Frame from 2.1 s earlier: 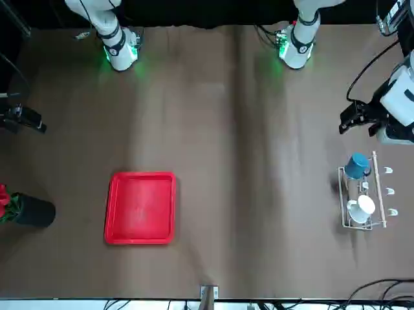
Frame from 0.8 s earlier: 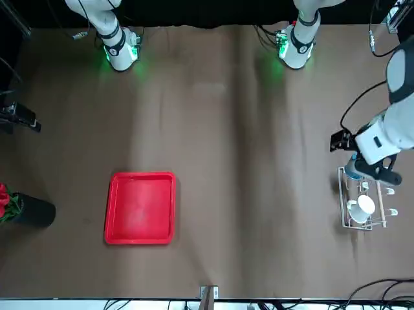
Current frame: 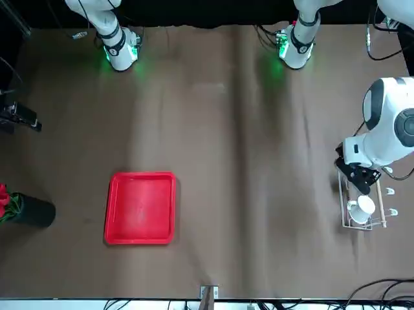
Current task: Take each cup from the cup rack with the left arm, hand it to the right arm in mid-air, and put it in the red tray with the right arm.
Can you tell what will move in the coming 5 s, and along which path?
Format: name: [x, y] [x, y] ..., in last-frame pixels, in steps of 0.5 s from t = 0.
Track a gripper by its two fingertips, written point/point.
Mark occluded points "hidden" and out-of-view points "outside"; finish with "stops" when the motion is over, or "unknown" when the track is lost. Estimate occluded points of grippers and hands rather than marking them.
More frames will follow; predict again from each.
blue cup: hidden hidden hidden [357, 166] [356, 166] [356, 166] [360, 168] [365, 168] [353, 163] [317, 154] [276, 142]
left gripper: [41, 128]/[36, 121] [41, 129]/[36, 122] [41, 129]/[36, 122] [43, 129]/[38, 122] [42, 131]/[37, 123] [42, 132]/[36, 124] [42, 132]/[37, 124] [44, 131]/[39, 124] [54, 135]/[50, 128] [62, 139]/[58, 134] [67, 141]/[63, 136]
right gripper: [338, 165]/[343, 168] [343, 166]/[354, 174] [346, 163]/[360, 173] [350, 161]/[363, 171] [351, 161]/[362, 170] [351, 162]/[363, 171] [355, 164]/[367, 173] [359, 164]/[371, 173] [349, 157]/[360, 166] [315, 146]/[324, 155] [275, 133]/[283, 142]

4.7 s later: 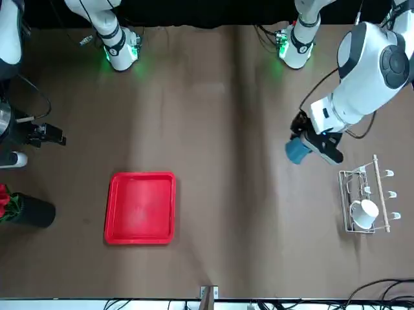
blue cup: [298, 150] [257, 137] [217, 138] [198, 140] [179, 142] [163, 144] [163, 144] [161, 141] [154, 144] [138, 153] [129, 181]
left gripper: [65, 141]/[61, 136] [70, 142]/[65, 137] [94, 145]/[84, 141] [115, 151]/[105, 149] [136, 157]/[127, 158] [153, 161]/[145, 164] [158, 158]/[151, 159] [159, 152]/[154, 153] [152, 153]/[149, 154] [135, 160]/[132, 161] [126, 184]/[124, 186]
right gripper: [296, 140]/[305, 149] [257, 128]/[264, 137] [217, 129]/[223, 137] [197, 130]/[205, 139] [177, 131]/[188, 140] [161, 132]/[173, 141] [160, 132]/[173, 141] [156, 129]/[173, 139] [165, 140]/[184, 150] [188, 155]/[208, 164] [241, 166]/[258, 180]

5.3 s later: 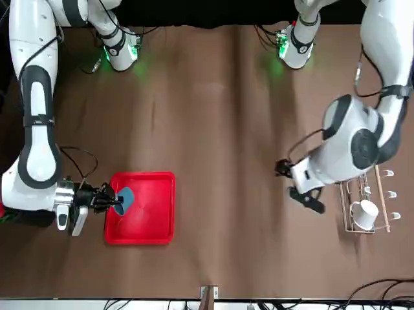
blue cup: [124, 201] [118, 207] [114, 214] [117, 220] [120, 219] [122, 212] [122, 208] stops
white cup: [365, 214] [365, 214] [365, 214] [365, 214] [365, 214] [365, 214] [365, 214] [365, 214] [365, 214] [367, 218] [373, 211]
left gripper: [122, 200]/[120, 203] [118, 203]/[116, 206] [115, 207]/[114, 210] [120, 210]/[118, 214] [123, 208]/[121, 213] [124, 201]/[122, 210] [122, 190]/[119, 214] [109, 185]/[104, 213] [93, 181]/[86, 209] [80, 180]/[67, 205] [65, 182]/[47, 198]
right gripper: [276, 172]/[291, 191] [315, 187]/[330, 204] [350, 201]/[365, 215] [353, 208]/[372, 221] [353, 211]/[373, 223] [354, 212]/[374, 222] [356, 212]/[373, 221] [358, 212]/[373, 220] [358, 212]/[373, 220] [361, 215]/[376, 222] [366, 207]/[382, 214]

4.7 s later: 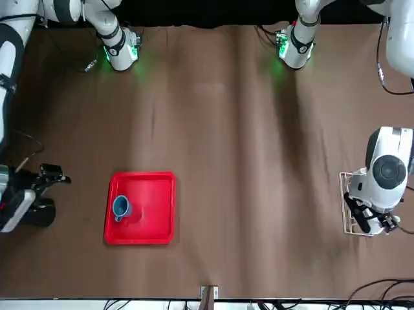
white cup: [373, 220] [371, 204] [345, 190] [332, 185] [308, 176] [282, 164] [257, 151] [231, 138] [216, 133] [202, 128] [191, 127]
left gripper: [70, 181]/[53, 202] [60, 183]/[43, 195] [50, 184]/[40, 185] [49, 174]/[41, 172] [62, 170]/[57, 166] [75, 170]/[71, 166] [87, 172]/[83, 167] [98, 174]/[94, 168] [128, 162]/[122, 157] [154, 154]/[146, 151] [162, 157]/[153, 157]
right gripper: [366, 216]/[382, 223] [365, 200]/[380, 206] [340, 182]/[353, 191] [329, 176]/[340, 186] [308, 166]/[317, 175] [282, 154]/[290, 162] [257, 142]/[262, 149] [231, 130]/[234, 135] [215, 125]/[217, 130] [200, 122]/[203, 127] [190, 122]/[193, 126]

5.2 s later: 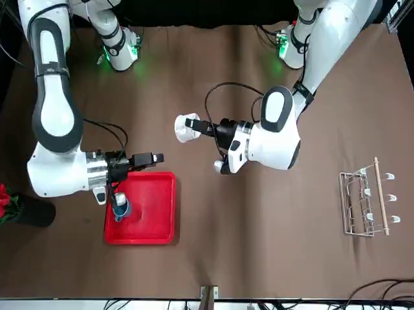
white cup: [188, 128] [185, 132] [183, 137] [182, 138] [182, 138] [181, 139] [179, 139] [169, 158] [159, 180] [148, 202] [147, 206]
left gripper: [163, 158]/[154, 159] [166, 157]/[158, 160] [169, 160]/[164, 169] [171, 162]/[172, 175] [173, 154]/[175, 168] [173, 147]/[181, 158] [176, 147]/[182, 153] [167, 165]/[172, 170] [157, 185]/[162, 190] [147, 205]/[151, 210] [146, 209]/[150, 214]
right gripper: [186, 122]/[189, 127] [183, 126]/[186, 131] [182, 131]/[184, 135] [181, 131]/[184, 136] [180, 132]/[184, 136] [179, 134]/[182, 137] [179, 133]/[183, 136] [216, 140]/[220, 140] [260, 149]/[263, 145] [303, 157]/[306, 150] [330, 149]/[332, 139]

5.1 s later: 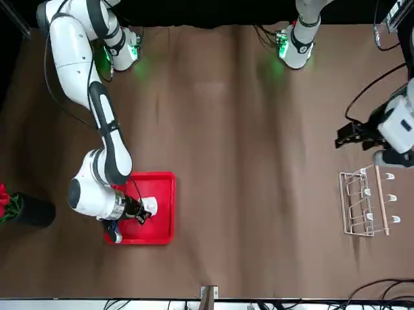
left gripper: [146, 210]/[150, 215] [141, 212]/[144, 217] [141, 212]/[145, 219] [140, 209]/[147, 221] [138, 205]/[144, 214] [104, 189]/[104, 193] [60, 155]/[57, 151] [54, 141]/[51, 133] [55, 142]/[52, 134] [52, 145]/[49, 136] [58, 141]/[56, 132]
right gripper: [336, 146]/[338, 136] [339, 132]/[339, 121] [336, 130]/[336, 119] [334, 133]/[334, 122] [334, 134]/[334, 123] [334, 134]/[334, 123] [334, 134]/[334, 123] [333, 135]/[333, 124] [334, 135]/[334, 124] [336, 137]/[336, 125] [336, 138]/[337, 127]

